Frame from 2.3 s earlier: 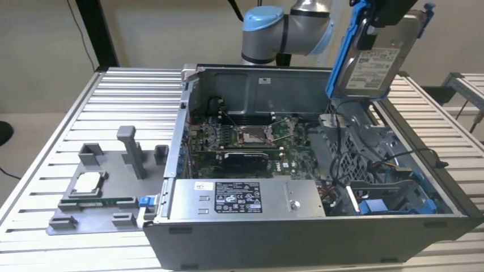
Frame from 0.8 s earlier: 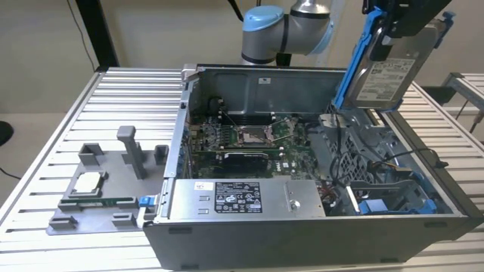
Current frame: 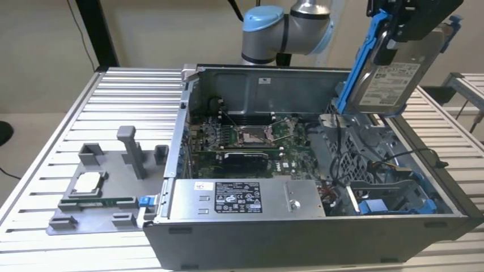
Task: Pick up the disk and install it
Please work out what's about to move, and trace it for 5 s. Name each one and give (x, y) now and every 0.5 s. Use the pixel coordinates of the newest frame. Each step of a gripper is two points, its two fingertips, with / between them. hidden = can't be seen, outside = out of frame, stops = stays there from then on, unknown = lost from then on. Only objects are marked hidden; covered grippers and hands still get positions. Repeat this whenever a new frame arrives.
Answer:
hard disk in blue caddy: (395, 64) (398, 67) (401, 69) (404, 72) (408, 77) (413, 81) (417, 86) (424, 92) (430, 98) (435, 103) (438, 106)
black two-finger gripper: (383, 63)/(380, 56) (385, 66)/(382, 58) (388, 68)/(385, 61) (391, 71)/(388, 63) (396, 77)/(393, 69) (402, 83)/(398, 74) (407, 88)/(403, 79) (414, 95)/(409, 86) (420, 102)/(415, 92) (426, 108)/(420, 98) (430, 112)/(424, 102)

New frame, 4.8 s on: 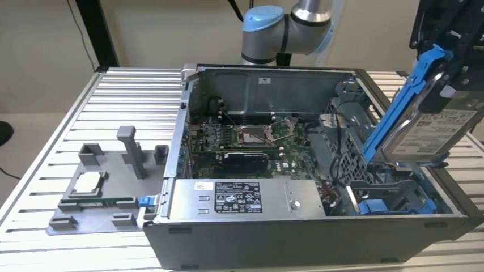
hard disk in blue caddy: (438, 105) (439, 107) (440, 108) (440, 109) (437, 114) (435, 120) (433, 126) (433, 130) (434, 132) (435, 135) (436, 138)
black two-finger gripper: (429, 111)/(423, 101) (430, 113)/(425, 103) (432, 114)/(427, 104) (431, 115)/(426, 106) (428, 120)/(423, 110) (426, 125)/(420, 116) (424, 131)/(419, 121) (424, 134)/(419, 125) (426, 137)/(420, 127) (427, 140)/(421, 130) (428, 143)/(422, 132)

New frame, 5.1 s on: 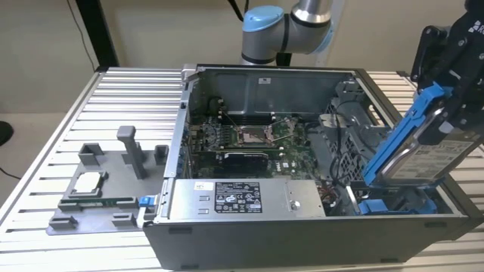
hard disk in blue caddy: (436, 138) (435, 141) (433, 145) (431, 148) (430, 150) (429, 150) (427, 151) (426, 152) (423, 153) (421, 155) (419, 156)
black two-finger gripper: (428, 144)/(423, 133) (427, 147)/(422, 136) (426, 150)/(421, 140) (425, 154)/(420, 143) (424, 156)/(418, 145) (423, 156)/(417, 145) (421, 156)/(416, 146) (419, 157)/(414, 147) (417, 159)/(412, 148) (415, 161)/(410, 150) (412, 162)/(407, 151)

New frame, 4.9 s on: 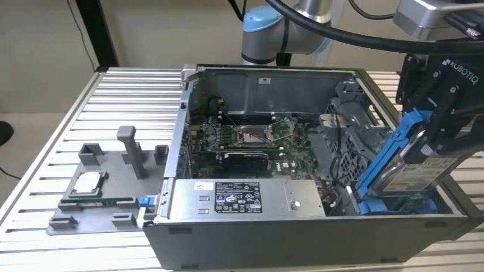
hard disk in blue caddy: (420, 156) (417, 157) (414, 158) (412, 160) (411, 162) (409, 164) (407, 166) (407, 167) (397, 182) (386, 197) (386, 197)
black two-finger gripper: (413, 162)/(408, 151) (410, 163)/(405, 152) (407, 164)/(403, 154) (406, 165)/(401, 155) (403, 167)/(399, 157) (401, 170)/(397, 159) (399, 172)/(395, 162) (399, 172)/(395, 162) (399, 175)/(389, 155) (400, 178)/(384, 148) (401, 178)/(385, 149)

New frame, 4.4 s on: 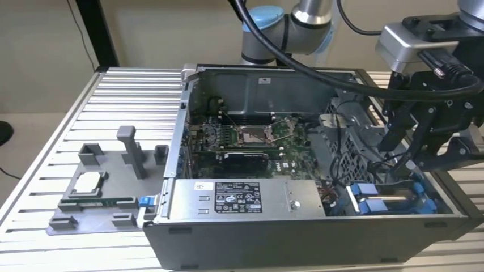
black two-finger gripper: (400, 178)/(384, 148) (401, 178)/(385, 149) (401, 179)/(386, 150) (401, 180)/(386, 150) (402, 180)/(387, 151) (403, 180)/(387, 151) (406, 180)/(391, 152) (414, 180)/(399, 154) (419, 180)/(404, 155) (413, 179)/(400, 155) (408, 178)/(398, 155)

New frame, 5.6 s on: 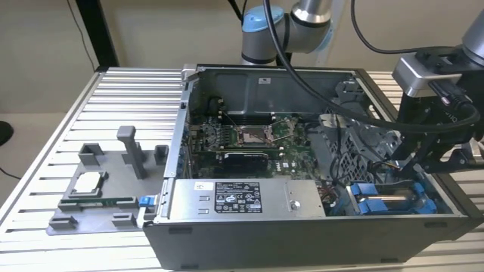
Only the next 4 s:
black two-finger gripper: (405, 177)/(398, 157) (405, 177)/(398, 158) (404, 178)/(398, 160) (404, 178)/(397, 162) (403, 179)/(397, 162) (403, 179)/(396, 162) (401, 175)/(397, 167) (401, 175)/(398, 169) (402, 176)/(399, 171)

